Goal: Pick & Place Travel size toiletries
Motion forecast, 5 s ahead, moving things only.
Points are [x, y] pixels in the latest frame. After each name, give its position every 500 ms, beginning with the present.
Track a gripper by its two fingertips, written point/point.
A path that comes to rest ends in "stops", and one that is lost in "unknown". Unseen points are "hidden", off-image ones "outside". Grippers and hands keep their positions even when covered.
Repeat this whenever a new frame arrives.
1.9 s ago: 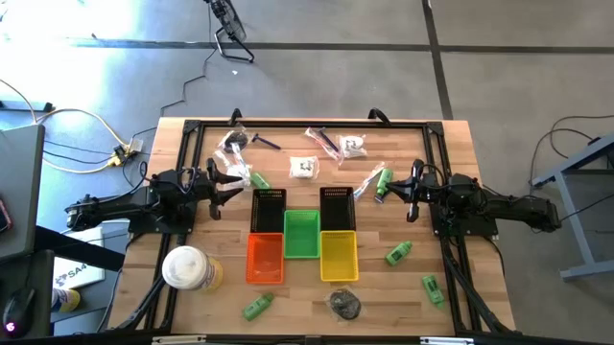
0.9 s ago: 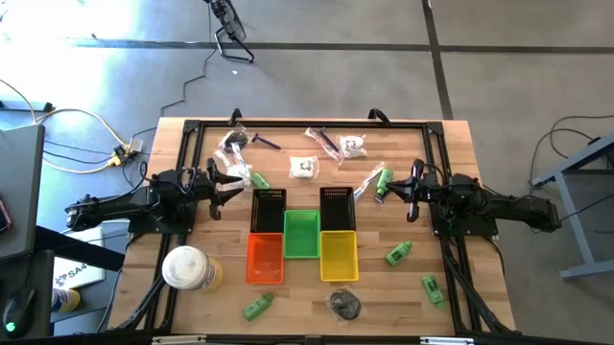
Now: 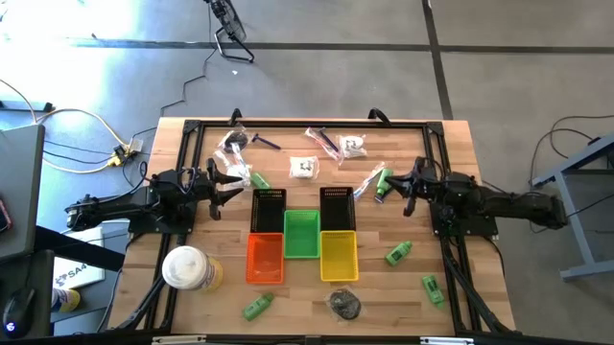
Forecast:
robot's right gripper: [385, 178]/[385, 178] [379, 171]/[379, 171] [377, 168]/[377, 168] [381, 175]/[381, 175] [388, 180]/[388, 180] [382, 179]/[382, 179] [380, 183]/[384, 181] [377, 177]/[394, 173] [378, 181]/[397, 179] [375, 181]/[391, 180] [377, 182]/[390, 182]

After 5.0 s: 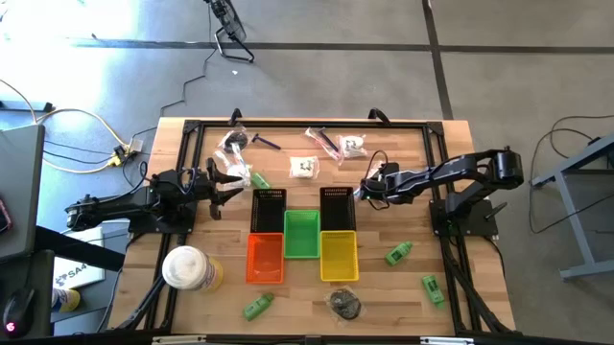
small green bottle: hidden hidden hidden hidden [374, 171] [363, 172] [350, 184] [340, 196] [339, 202] [339, 207] [335, 212]
robot's right gripper: [377, 182]/[390, 182] [378, 182]/[389, 182] [379, 182]/[389, 182] [379, 181]/[388, 181] [375, 175]/[385, 174] [357, 176]/[365, 173] [345, 190]/[351, 186] [335, 201]/[341, 196] [334, 208]/[341, 203] [333, 213]/[340, 207] [333, 208]/[341, 199]

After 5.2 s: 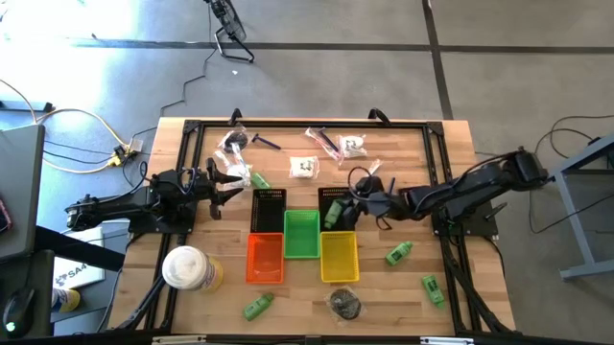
robot's right gripper: [337, 199]/[343, 192] [347, 179]/[351, 174] [351, 165]/[355, 161] [362, 173]/[366, 171] [379, 185]/[383, 184] [381, 189]/[384, 187] [380, 186]/[390, 183] [382, 187]/[393, 185] [386, 197]/[396, 195] [387, 197]/[393, 196] [389, 197]/[391, 196]

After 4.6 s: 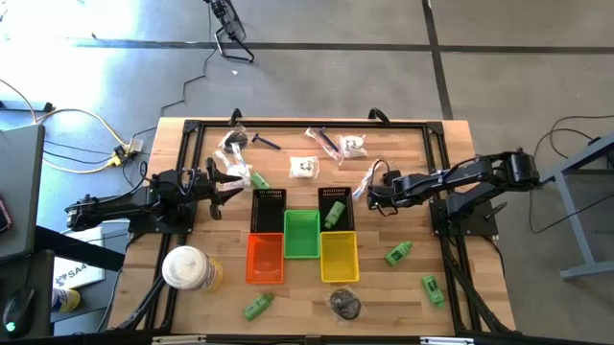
dark blue razor: hidden hidden hidden hidden [358, 155] [349, 159] [336, 165] [334, 166] [333, 166] stops
robot's left gripper: [244, 181]/[245, 191] [244, 182]/[245, 191] [244, 182]/[245, 191] [244, 182]/[245, 191] [244, 182]/[245, 191] [241, 176]/[242, 185] [244, 173]/[245, 182] [252, 172]/[254, 181] [268, 169]/[270, 178] [287, 165]/[289, 174] [292, 160]/[293, 169]
robot's right gripper: [388, 197]/[392, 196] [389, 197]/[391, 196] [390, 192]/[392, 191] [378, 175]/[380, 174] [359, 162]/[360, 161] [353, 165]/[354, 164] [337, 171]/[338, 169] [336, 171]/[337, 169] [336, 170]/[337, 169] [333, 171]/[333, 170] [325, 177]/[325, 176]

